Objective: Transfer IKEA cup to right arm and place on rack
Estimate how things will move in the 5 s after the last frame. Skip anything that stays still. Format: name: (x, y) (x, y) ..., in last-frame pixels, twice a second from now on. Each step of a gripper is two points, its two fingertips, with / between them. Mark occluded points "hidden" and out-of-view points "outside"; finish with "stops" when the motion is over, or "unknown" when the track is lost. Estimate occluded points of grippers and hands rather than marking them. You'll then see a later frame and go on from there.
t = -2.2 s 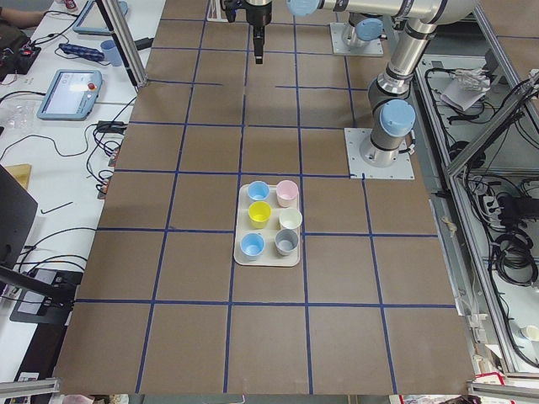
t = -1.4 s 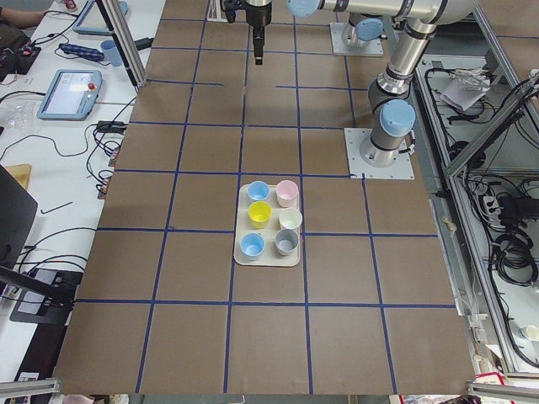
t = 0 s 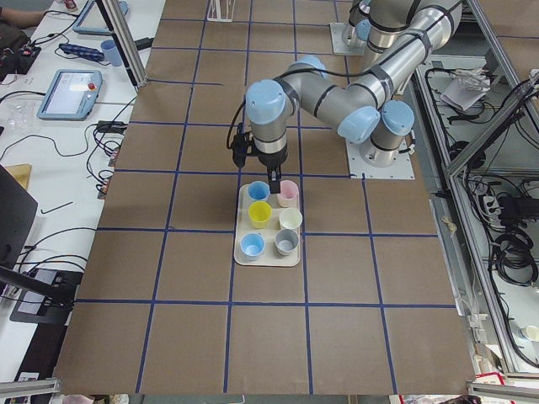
grey cup: (286, 242) hidden hidden hidden hidden hidden hidden (280, 215) (272, 168) (261, 109) (250, 50)
robot's left gripper: (277, 200)/(276, 174) (280, 252)/(282, 225) (282, 265)/(283, 239) (283, 267)/(284, 241) (282, 264)/(284, 247) (283, 256)/(283, 254) (285, 250)/(285, 249) (281, 233)/(282, 232) (260, 168)/(260, 167) (248, 96)/(248, 95) (247, 47)/(247, 46)

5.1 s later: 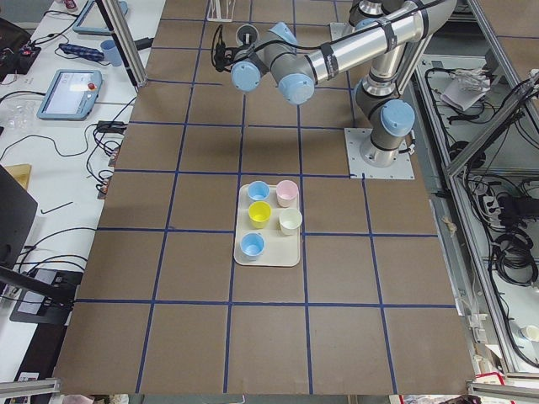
grey cup: (247, 35) (249, 22) (252, 8) (253, 1) hidden hidden hidden hidden hidden hidden hidden
robot's left gripper: (246, 36)/(246, 35) (254, 13)/(254, 12) (256, 7)/(256, 6) outside outside outside stops

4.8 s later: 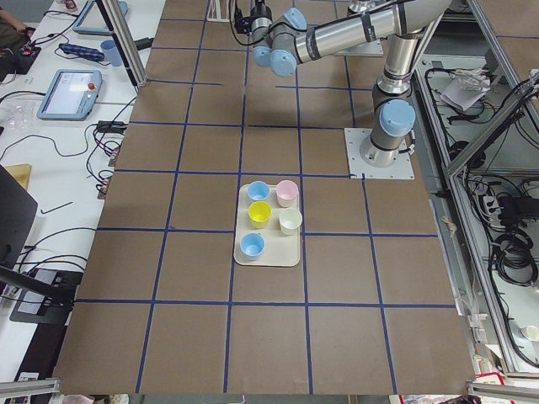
robot's left gripper: outside outside outside outside outside outside outside outside outside (251, 29)/(247, 5) (249, 63)/(245, 37)

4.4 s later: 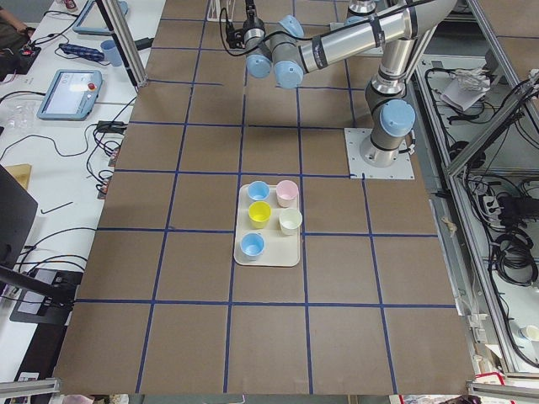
robot's left gripper: (251, 24)/(248, 0) (250, 59)/(246, 32) (244, 84)/(243, 61) (243, 69)/(247, 52) stops

